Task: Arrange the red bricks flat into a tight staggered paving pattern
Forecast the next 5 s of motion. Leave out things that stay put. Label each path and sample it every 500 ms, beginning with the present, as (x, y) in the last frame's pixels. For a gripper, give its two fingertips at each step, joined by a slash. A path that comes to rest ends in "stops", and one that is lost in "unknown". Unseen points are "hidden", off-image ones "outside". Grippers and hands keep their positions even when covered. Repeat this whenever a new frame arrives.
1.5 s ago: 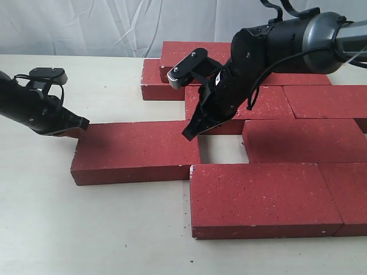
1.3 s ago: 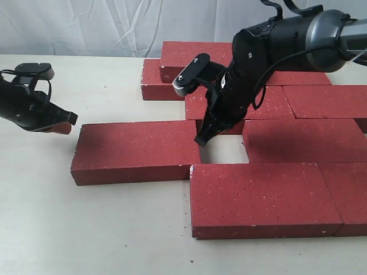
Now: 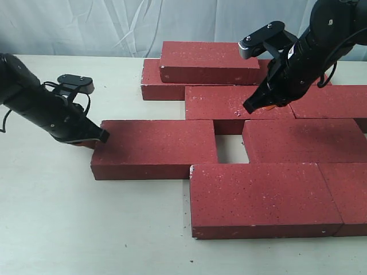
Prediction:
red brick: (156, 149) (168, 149) (180, 148) (192, 148) stops
robot's left gripper: (101, 146)/(101, 147) (119, 146)/(119, 146) (134, 145)/(134, 146) (139, 148)/(139, 148) (134, 147)/(135, 147) (113, 132)/(113, 132) (112, 94)/(112, 94) (132, 43)/(132, 43) (139, 66)/(139, 66) (158, 66)/(158, 66) (159, 67)/(159, 67)
robot's right gripper: (267, 105)/(267, 105) (266, 105)/(266, 105) (265, 104)/(265, 104) (264, 104)/(264, 104) (264, 103)/(264, 103) (263, 102)/(263, 102) (260, 69)/(260, 69) (290, 33)/(290, 33) (280, 47)/(280, 47) (270, 62)/(270, 62) (258, 65)/(258, 65)

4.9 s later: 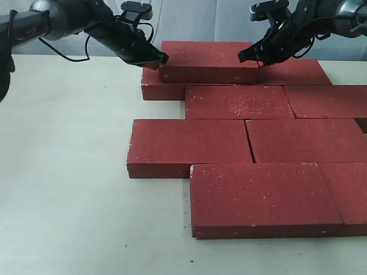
red brick: (208, 62) (176, 61) (144, 60) (81, 87) (66, 105) (71, 116) (72, 117) (73, 117) (76, 116) (81, 114) (84, 112)
robot's left gripper: (160, 66)/(160, 66) (150, 37)/(150, 37) (98, 53)/(98, 53) (11, 90)/(11, 90) (6, 110)/(6, 110) (7, 111)/(7, 111) (5, 109)/(5, 109) (4, 130)/(5, 130) (18, 124)/(18, 124) (29, 119)/(30, 119) (29, 115)/(29, 115)
robot's right gripper: (258, 65)/(258, 65) (260, 42)/(260, 42) (215, 55)/(215, 55) (129, 89)/(129, 89) (123, 108)/(123, 108) (130, 107)/(130, 107) (157, 104)/(157, 104) (193, 112)/(193, 112) (187, 101)/(187, 101) (186, 101)/(186, 101) (167, 107)/(167, 107)

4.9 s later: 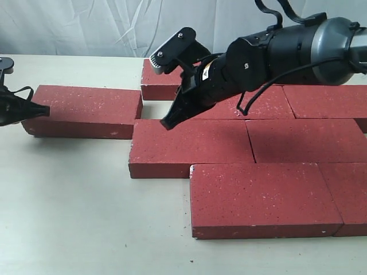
red brick: (84, 112) (83, 112) (82, 113) (81, 113) (84, 112) (85, 112) (87, 111) (93, 111) (101, 111) (109, 111) (119, 111)
robot's left gripper: (30, 113)/(30, 113) (21, 122)/(21, 122) (22, 118)/(22, 118) (23, 116)/(23, 116) (31, 113)/(31, 113) (34, 110)/(35, 110) (41, 105)/(41, 106) (41, 105)/(41, 106) (42, 106)/(42, 106) (58, 106)/(58, 106) (74, 105)/(75, 106)
robot's right gripper: (177, 104)/(177, 104) (112, 122)/(112, 122) (111, 129)/(111, 129) (113, 120)/(113, 120) (148, 103)/(148, 103) (142, 109)/(142, 109) (152, 103)/(152, 103) (172, 95)/(172, 95) (196, 96)/(196, 96) (221, 77)/(221, 77) (220, 78)/(220, 78)

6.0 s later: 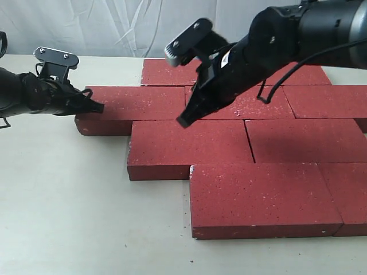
robot's left gripper: (84, 103)/(87, 103) (59, 105)/(73, 107) (54, 99)/(54, 99) (54, 99)/(54, 99) (54, 99)/(54, 99) (52, 102)/(53, 102) (74, 93)/(74, 93) outside outside outside outside
robot's right gripper: (193, 104)/(193, 104) (154, 139)/(154, 139) (144, 182)/(144, 182) (148, 177)/(148, 177) (149, 168)/(149, 168) (209, 106)/(209, 106) (310, 61)/(310, 61) outside outside outside outside

